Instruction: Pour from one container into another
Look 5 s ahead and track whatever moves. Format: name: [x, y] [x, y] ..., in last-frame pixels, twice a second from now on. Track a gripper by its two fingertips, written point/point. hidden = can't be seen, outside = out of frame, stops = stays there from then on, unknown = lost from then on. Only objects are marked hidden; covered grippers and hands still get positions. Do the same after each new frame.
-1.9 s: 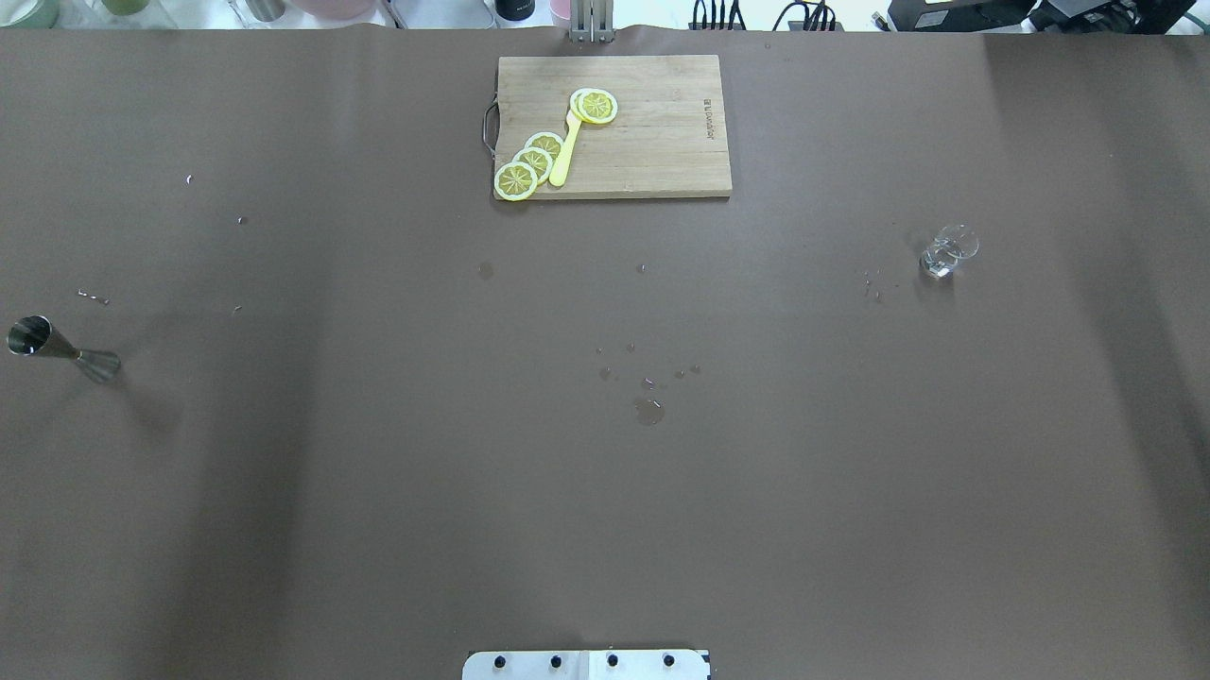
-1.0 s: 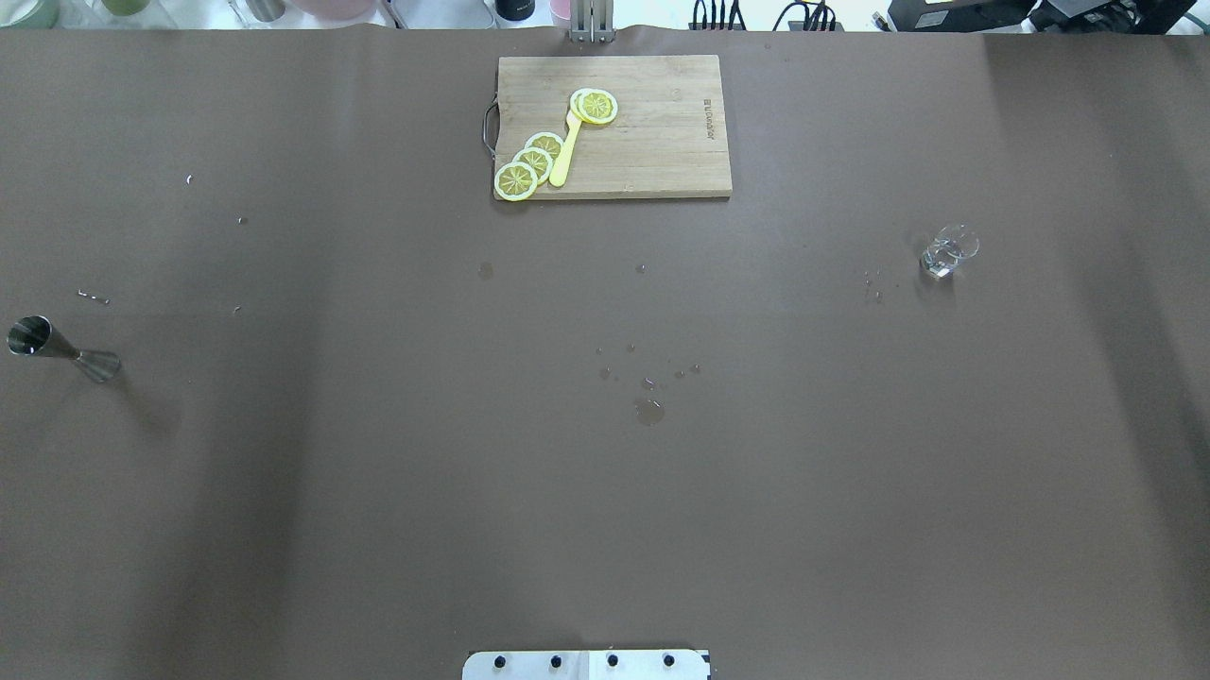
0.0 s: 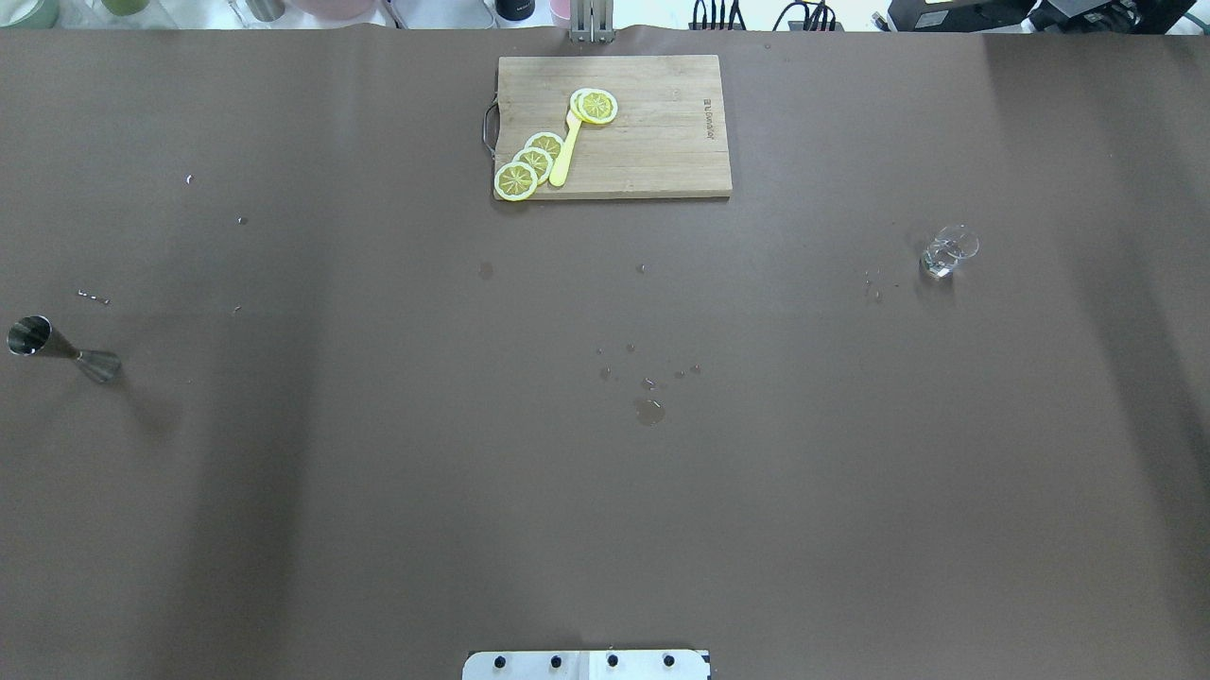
robot's right gripper: outside outside outside outside outside outside [1192, 185]/outside [1151, 232]/[1195, 218] [1113, 282]/[1142, 251] [1078, 311]/[1098, 272] [1077, 312]/[1093, 266]

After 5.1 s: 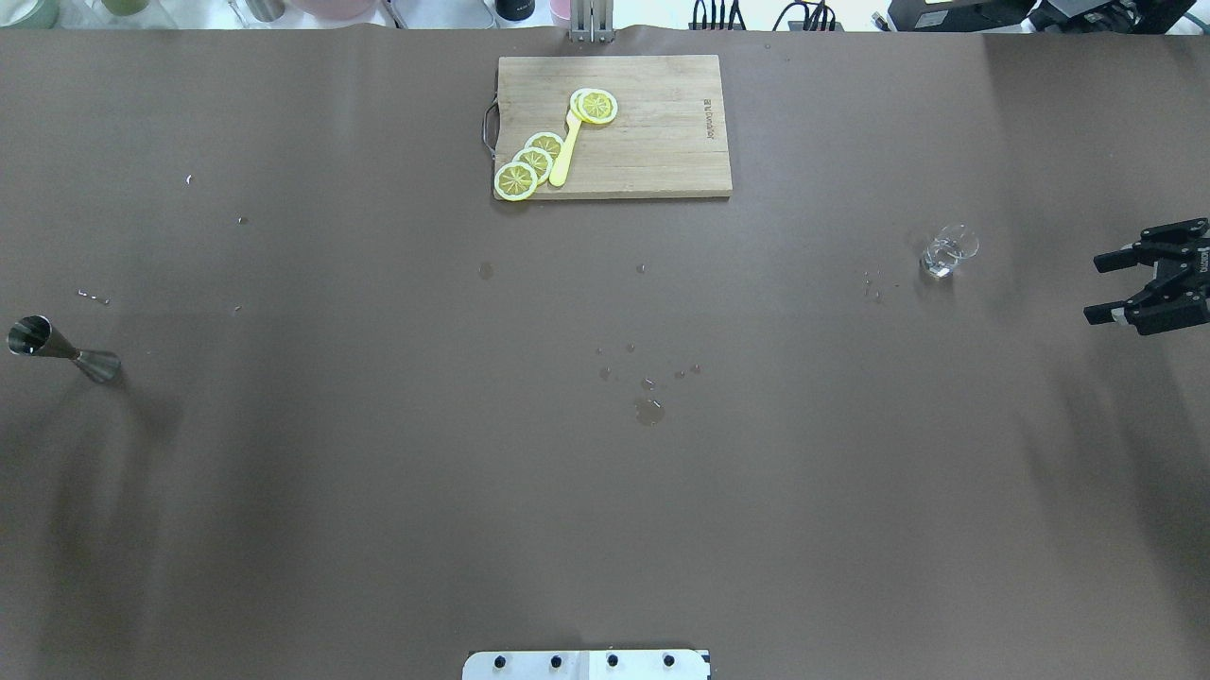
robot's left gripper: outside outside/[13, 304] outside/[54, 334] [9, 345]/[67, 371] [30, 387]/[85, 406] [36, 404]/[92, 421] [49, 403]/[107, 416] [47, 391]/[106, 396] [62, 384]/[121, 385] [79, 366]/[138, 364] [94, 340]/[151, 334]
robot's right gripper: [1082, 315]/[1096, 266] [1095, 307]/[1097, 243] [1077, 274]/[1075, 209] [1039, 262]/[1035, 198] [1008, 249]/[1003, 188] [977, 262]/[973, 202] [958, 277]/[954, 218] [953, 283]/[949, 226] [944, 283]/[942, 233] stops

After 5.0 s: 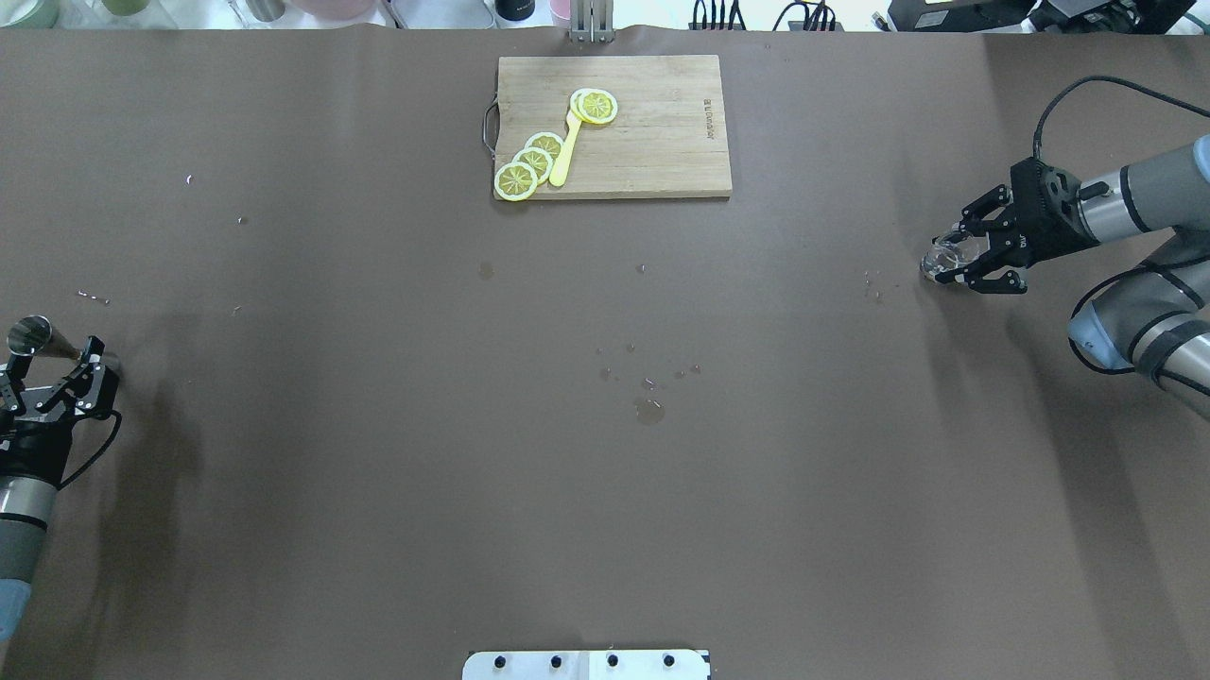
steel jigger: [64, 351] [64, 351] [64, 351] [65, 347] [67, 340] [73, 326] [132, 298] [227, 264] [326, 219] [425, 174] [487, 157]
small clear glass cup: [949, 255] [954, 233] [958, 211] [948, 183] [925, 149] [905, 122] [898, 120] [889, 125] [871, 125] [854, 125] [833, 132]
robot's left gripper: [92, 342]/[150, 336] [102, 330]/[153, 323] [108, 331]/[152, 324] [113, 332]/[153, 326] [129, 329]/[144, 327] [142, 311]/[156, 308] [194, 286]/[209, 283] [279, 270]/[295, 269] [393, 247]/[409, 248] [456, 176]/[472, 178] [499, 156]/[515, 159]
robot's right gripper: [942, 277]/[940, 242] [944, 269]/[943, 238] [948, 240]/[949, 209] [942, 208]/[944, 175] [917, 170]/[919, 137] [891, 148]/[893, 115] [883, 147]/[886, 112] [879, 151]/[880, 117] [860, 146]/[863, 111] [828, 159]/[832, 122] [820, 186]/[822, 148]

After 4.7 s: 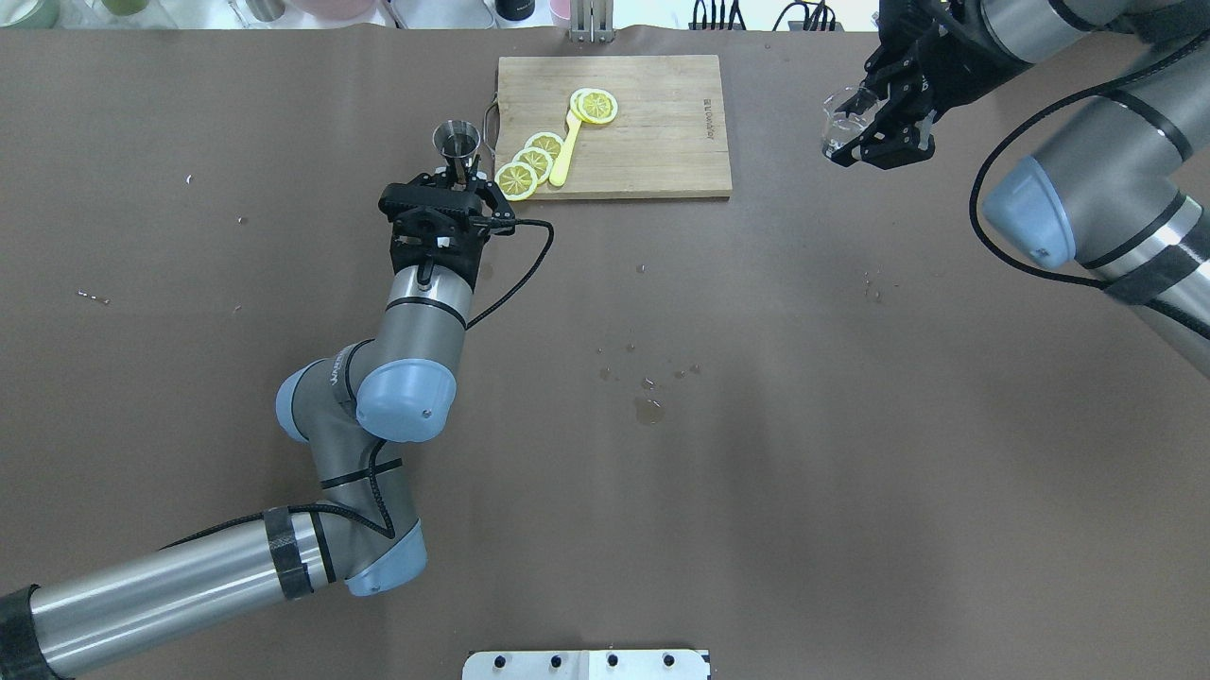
steel jigger: [461, 157] [502, 158] [542, 159] [553, 164] [565, 169] [577, 174] [592, 177] [605, 183] [611, 189] stops
small clear glass cup: [847, 125] [825, 136] [802, 146] [759, 134] [715, 122] [672, 110] [658, 111] [653, 118] hidden hidden hidden
robot's left gripper: [472, 165]/[488, 167] [518, 157]/[534, 161] [543, 168]/[559, 173] [557, 178]/[573, 183] [560, 180]/[576, 185] [573, 180]/[589, 186] [588, 182]/[604, 188] [601, 190]/[617, 196] [607, 196]/[623, 202] stops
robot's right gripper: [827, 167]/[830, 129] [816, 201]/[816, 162] [793, 195]/[792, 157] [738, 167]/[736, 128] [706, 165]/[705, 127] [679, 163]/[679, 126] [669, 162]/[667, 125] [657, 171]/[656, 135] [664, 181]/[661, 145] [674, 187]/[672, 151] [685, 193]/[683, 158]

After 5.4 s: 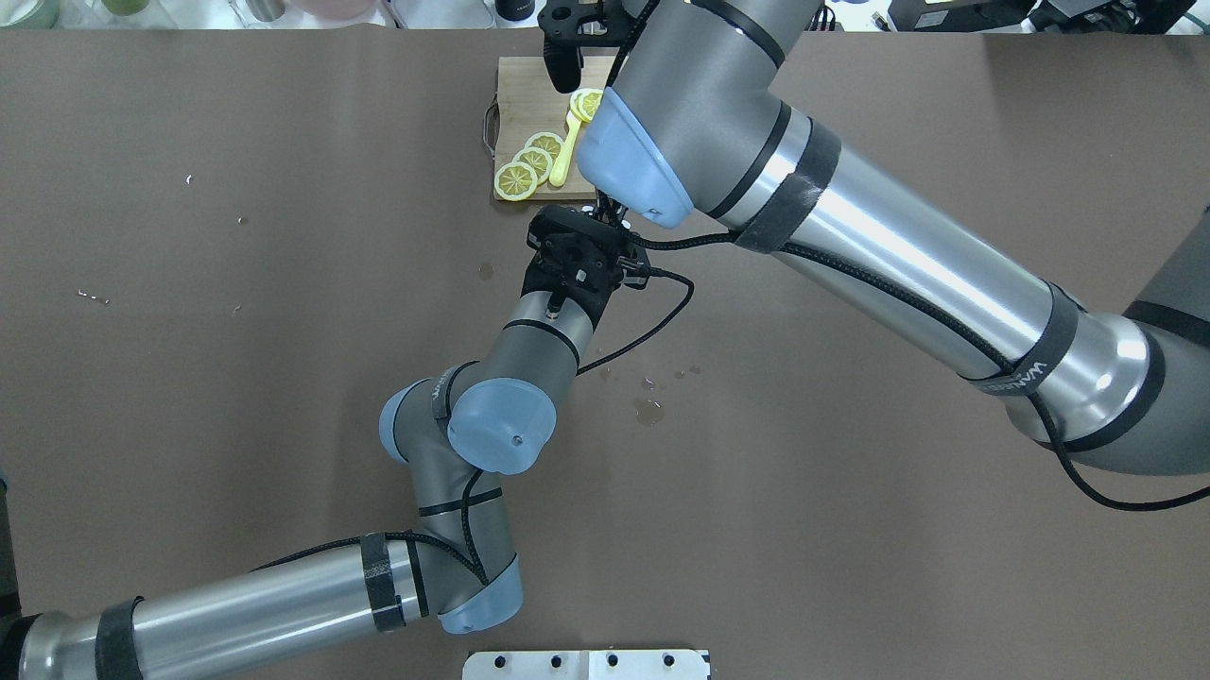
steel jigger: [613, 195] hidden hidden hidden hidden hidden hidden [609, 191] [589, 176] [452, 165] [267, 187]
small clear glass cup: hidden hidden hidden hidden hidden hidden hidden hidden [778, 132] [888, 174] [961, 230]
robot's left gripper: [610, 204]/[625, 210] [610, 204]/[626, 210] [611, 203]/[626, 209] [610, 203]/[626, 209] [610, 203]/[626, 209] [610, 202]/[625, 208] [610, 202]/[625, 208] [610, 201]/[625, 207] [581, 183]/[597, 188] [460, 174]/[476, 179] [306, 194]/[322, 198]
robot's right gripper: [682, 198]/[681, 164] [672, 200]/[671, 166] [678, 202]/[676, 168] [684, 195]/[680, 161] [673, 188]/[669, 155] [667, 185]/[663, 152] [653, 195]/[648, 162] [701, 182]/[696, 148] [788, 184]/[781, 147] [883, 214]/[874, 176] [949, 266]/[937, 229]

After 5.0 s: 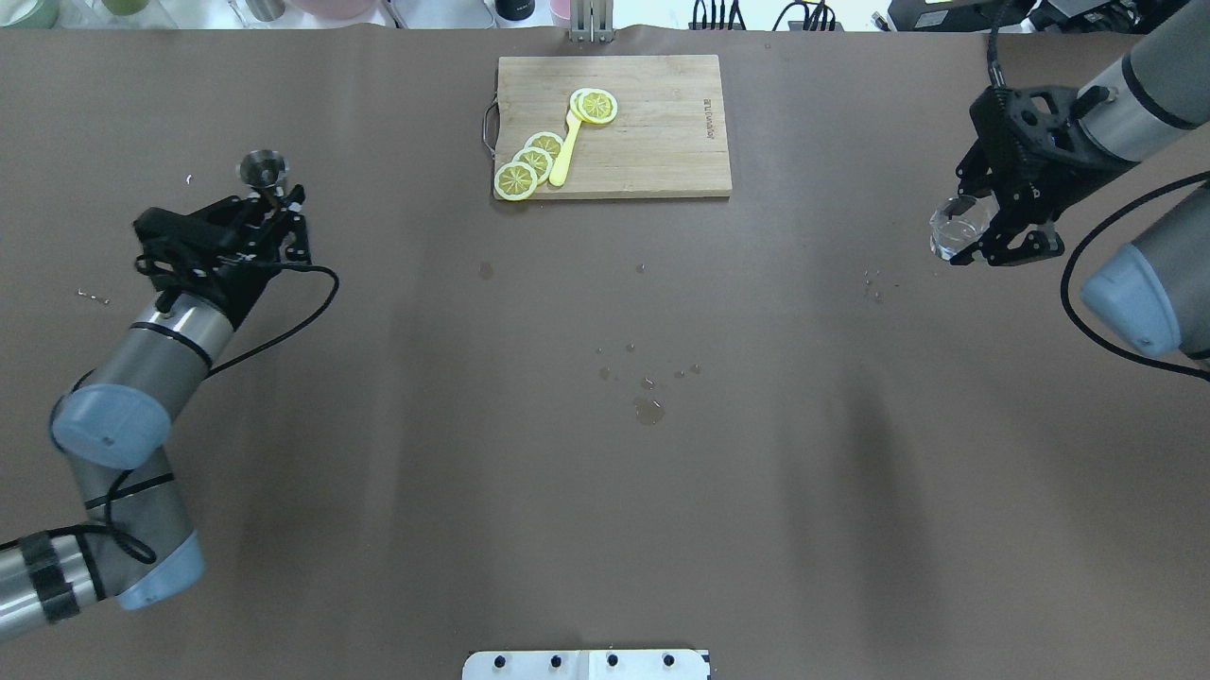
steel jigger: [278, 185] [134, 213] [62, 280] [36, 316] [18, 342] [9, 355] [13, 355] [19, 355] [25, 355] stops
small clear glass cup: [959, 227] [993, 264] [995, 270] stops
robot's left gripper: [318, 192]/[333, 197] [184, 219]/[200, 222] [124, 271]/[140, 273] [96, 320]/[112, 319] [79, 334]/[95, 332] [68, 333]/[83, 331] [70, 334]/[85, 331] [81, 333]/[96, 330] [89, 333]/[103, 330] [89, 334]/[104, 331] [80, 338]/[114, 330]
robot's right gripper: [945, 262]/[933, 225] [983, 297]/[971, 260] [983, 296]/[973, 261] [986, 296]/[976, 262] [993, 297]/[985, 263] [996, 299]/[989, 266] [996, 299]/[988, 266] [996, 302]/[989, 269] [997, 303]/[990, 271] [995, 304]/[988, 269] [1004, 315]/[992, 253]

